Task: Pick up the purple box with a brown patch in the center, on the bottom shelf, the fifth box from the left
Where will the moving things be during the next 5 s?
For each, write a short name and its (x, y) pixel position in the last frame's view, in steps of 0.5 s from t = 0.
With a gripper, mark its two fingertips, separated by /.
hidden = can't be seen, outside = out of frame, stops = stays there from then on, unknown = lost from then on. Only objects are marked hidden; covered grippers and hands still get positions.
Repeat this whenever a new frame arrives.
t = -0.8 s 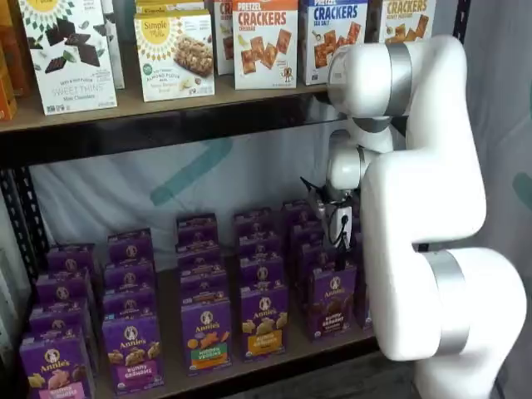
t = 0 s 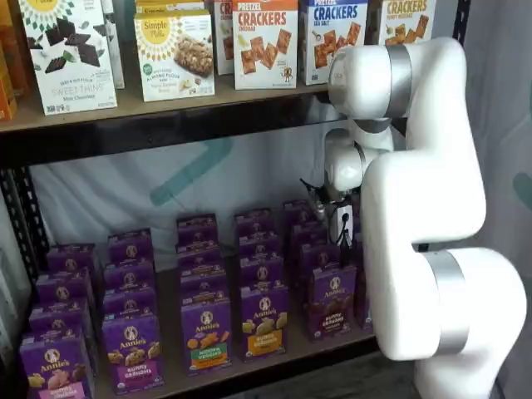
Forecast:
robot gripper: (344, 268)/(338, 257) (345, 274)/(338, 262) (346, 278)/(339, 265) (346, 281)/(339, 268) (345, 283)/(338, 271) (346, 288)/(339, 276) (343, 288)/(339, 279) (343, 286)/(339, 280) (343, 285)/(339, 280) stops

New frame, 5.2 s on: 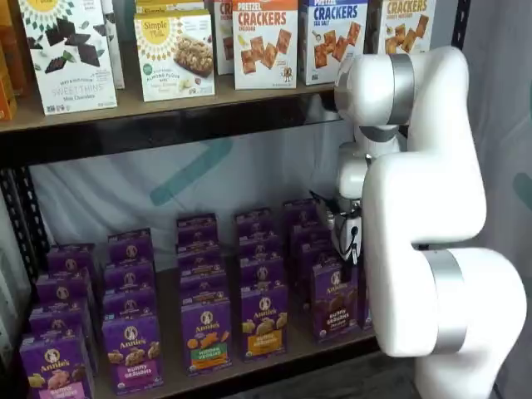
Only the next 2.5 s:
purple Annie's chocolate Bunny Grahams box: (334, 300) (335, 303) (333, 309) (336, 317) stops
robot gripper: (347, 283)/(343, 277) (347, 284)/(343, 278) (345, 290)/(341, 284) (347, 296)/(343, 290) stops

